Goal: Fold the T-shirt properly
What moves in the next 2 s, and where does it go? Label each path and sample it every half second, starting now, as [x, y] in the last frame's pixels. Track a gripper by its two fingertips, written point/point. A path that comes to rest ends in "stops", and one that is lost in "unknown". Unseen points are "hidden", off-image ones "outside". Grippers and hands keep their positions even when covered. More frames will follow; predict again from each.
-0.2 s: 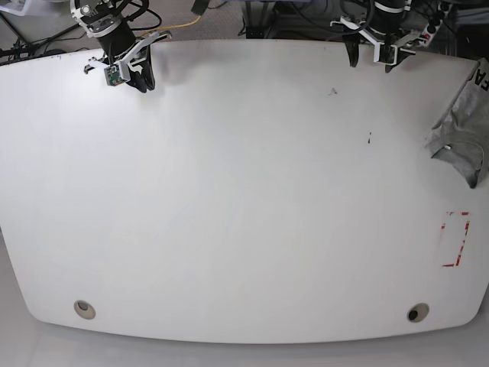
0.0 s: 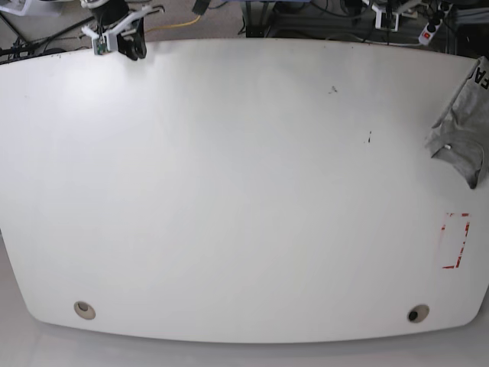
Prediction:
robot's left gripper: [390, 31]/[362, 26] outside outside [352, 4]/[332, 3] [350, 12]/[329, 11]
robot's right gripper: [141, 59]/[136, 61] outside outside [192, 7]/[188, 7] [186, 12]/[182, 13]

